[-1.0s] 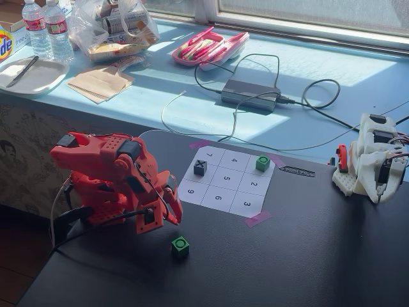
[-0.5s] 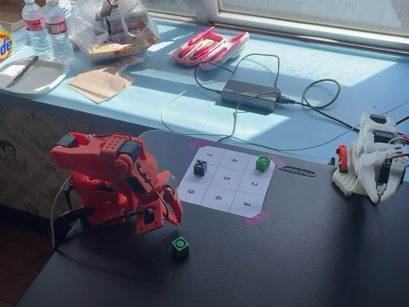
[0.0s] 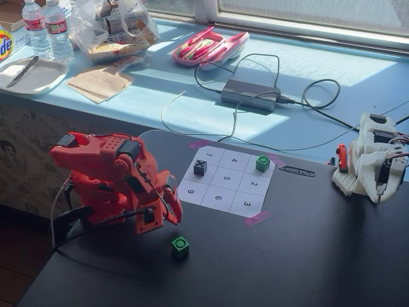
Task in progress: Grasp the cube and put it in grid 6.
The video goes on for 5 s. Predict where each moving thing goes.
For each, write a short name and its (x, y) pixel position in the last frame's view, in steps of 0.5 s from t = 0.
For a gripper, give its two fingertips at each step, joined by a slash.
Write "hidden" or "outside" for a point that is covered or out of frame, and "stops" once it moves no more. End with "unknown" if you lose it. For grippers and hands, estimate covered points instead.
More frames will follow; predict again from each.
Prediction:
green cube with O mark: (180, 247) (180, 247) (180, 247) (180, 248) (180, 248) (180, 248) (174, 244) (208, 194) (215, 193) (220, 193) (220, 193)
gripper: (178, 222)/(178, 222) (178, 222)/(178, 222) (176, 221)/(177, 221) (175, 212)/(195, 224) (169, 240)/(186, 261) (173, 242)/(187, 257) (173, 244)/(179, 252) (200, 204)/(208, 206) (216, 186)/(224, 185) (213, 195)/(235, 191) (218, 178)/(242, 163)

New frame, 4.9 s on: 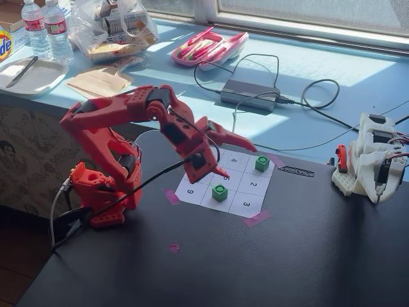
gripper: (230, 176)/(257, 163) (176, 215)/(187, 212) (171, 219)/(178, 218) stops

